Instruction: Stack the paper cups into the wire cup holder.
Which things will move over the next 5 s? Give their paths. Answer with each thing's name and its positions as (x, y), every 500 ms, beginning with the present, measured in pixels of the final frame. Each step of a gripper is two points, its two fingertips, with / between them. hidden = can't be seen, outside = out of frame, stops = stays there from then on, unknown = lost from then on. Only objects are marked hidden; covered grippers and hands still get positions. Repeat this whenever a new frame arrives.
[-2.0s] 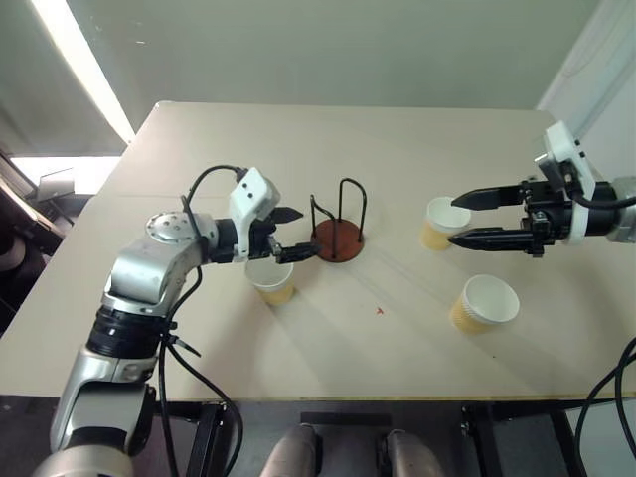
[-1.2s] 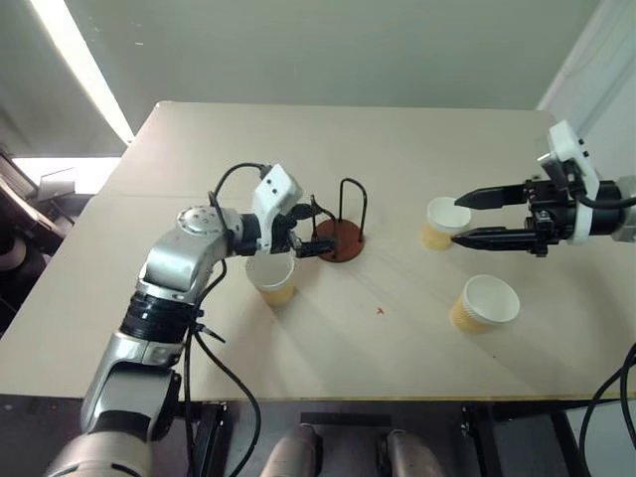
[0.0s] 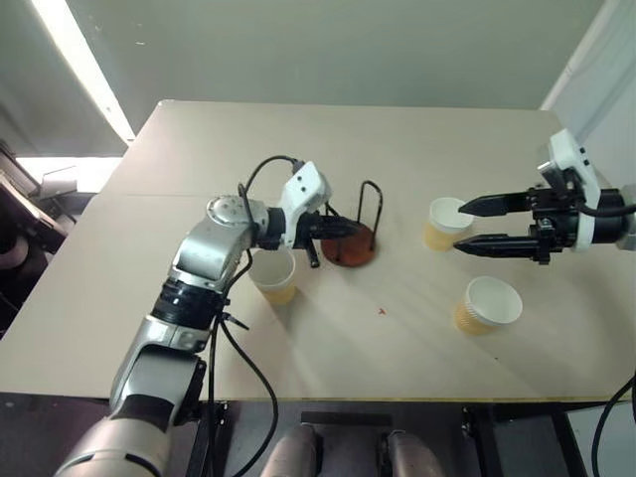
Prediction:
wire cup holder with brown base: (352, 230) (374, 276) (391, 286) stops
yellow and white paper cup: (444, 223) (444, 223) (444, 223) (444, 223) (444, 223) (439, 216) (433, 209) (426, 201) (402, 232) (391, 274) (391, 274)
left gripper: (355, 225)/(358, 231) (373, 270)/(376, 276) (389, 286)/(391, 292) (365, 270)/(362, 311) (329, 215)/(336, 256) (319, 206)/(328, 247) (314, 205)/(325, 245) (310, 204)/(321, 243) (317, 206)/(327, 245) (315, 205)/(326, 244) (306, 207)/(315, 252)
right gripper: (457, 210)/(452, 244) (496, 215)/(490, 253) (497, 216)/(491, 256) (482, 203)/(474, 241) (455, 202)/(450, 236) (446, 206)/(442, 236) (442, 206)/(436, 229) (437, 206)/(430, 223) (411, 240)/(407, 253) (391, 248)/(402, 274) (395, 198)/(400, 241)

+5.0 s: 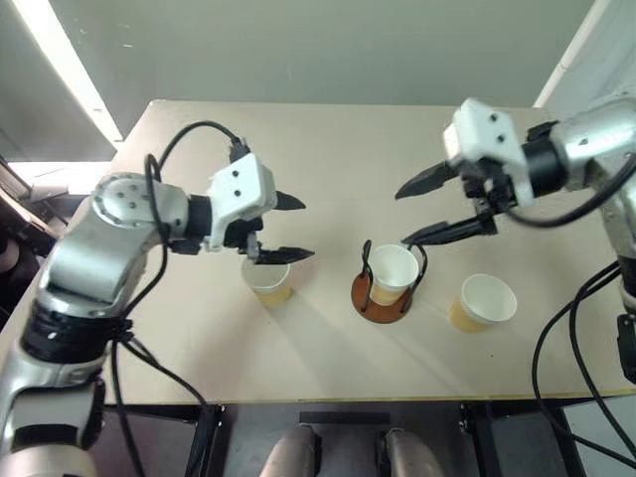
yellow and white paper cup: (270, 277) (270, 277) (270, 277) (273, 284) (314, 202) (383, 205) (393, 233) (397, 257) (393, 264) (390, 271) (389, 273)
left gripper: (306, 207)/(315, 252) (274, 265)/(279, 303) (271, 276)/(276, 310) (277, 297)/(281, 305) (311, 211)/(321, 228) (377, 211)/(384, 231) (385, 239)/(390, 257) (385, 253)/(387, 274) (363, 220)/(361, 257) (342, 188)/(335, 240) (317, 187)/(314, 242)
right gripper: (395, 198)/(400, 241) (415, 187)/(419, 228) (418, 192)/(422, 233) (420, 195)/(424, 236) (442, 196)/(444, 235) (472, 215)/(471, 252) (479, 221)/(476, 259) (483, 231)/(479, 269) (482, 251)/(478, 290) (480, 271)/(477, 311) (493, 289)/(491, 336)

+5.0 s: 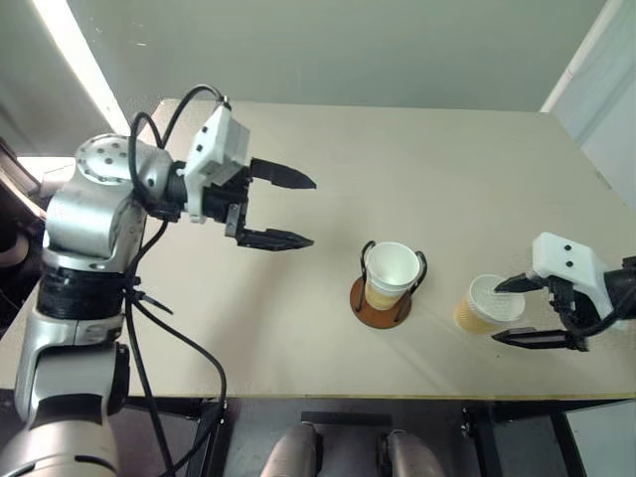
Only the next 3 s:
yellow and white paper cup: (485, 303) (485, 303) (486, 300) (435, 238) (408, 226) (395, 247) (388, 263)
left gripper: (317, 187)/(314, 242) (297, 209)/(293, 262) (293, 224)/(287, 277) (299, 229)/(291, 284) (303, 232)/(294, 286) (306, 232)/(297, 288) (302, 228)/(300, 279)
right gripper: (493, 289)/(491, 336) (485, 293)/(486, 344) (491, 309)/(481, 322) (448, 244)/(436, 264) (422, 231)/(411, 253) (397, 249)/(397, 271) (398, 163)/(393, 204)

